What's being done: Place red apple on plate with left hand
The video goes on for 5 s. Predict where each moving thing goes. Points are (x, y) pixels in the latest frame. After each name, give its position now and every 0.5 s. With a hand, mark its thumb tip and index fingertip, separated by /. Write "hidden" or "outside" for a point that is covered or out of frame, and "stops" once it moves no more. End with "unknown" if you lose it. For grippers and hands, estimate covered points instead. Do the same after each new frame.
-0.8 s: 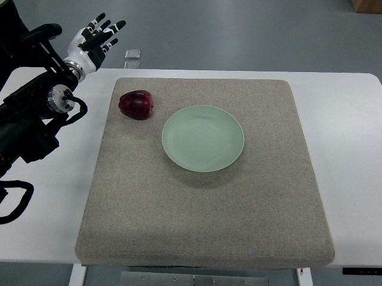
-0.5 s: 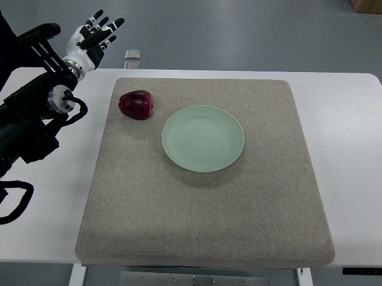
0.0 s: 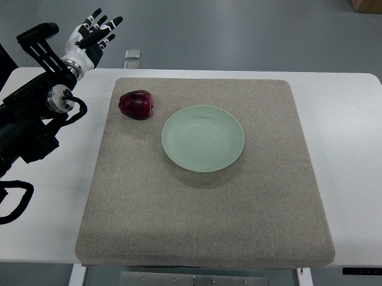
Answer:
dark red apple: (136, 105) (136, 105) (136, 105) (136, 105) (136, 105) (136, 105) (136, 105) (136, 104) (138, 103) (141, 98) (174, 109)
black and white robot hand: (122, 18)/(100, 10) (118, 16)/(99, 10) (135, 31)/(118, 10) (149, 55)/(140, 21) (149, 103)/(160, 60) (137, 115)/(156, 75) (134, 119)/(156, 81) (135, 120)/(156, 84) (138, 116)/(154, 87) (143, 111)/(156, 85) (172, 123)/(191, 95)

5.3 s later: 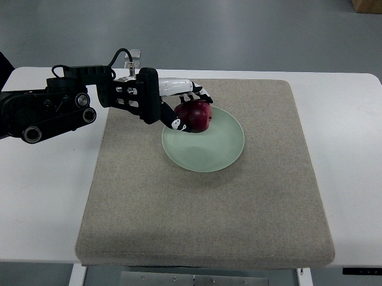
dark red apple: (193, 116) (194, 122) (194, 128) (196, 134) stops
black and white robot hand: (190, 130)/(212, 102) (192, 137)/(212, 108) (193, 143)/(213, 114) (191, 147)/(214, 115) (174, 133)/(197, 94) (155, 101)/(168, 59) (142, 72)/(142, 37) (129, 46)/(119, 25) (120, 26)/(101, 15) (120, 24)/(103, 13) (121, 23)/(103, 13)

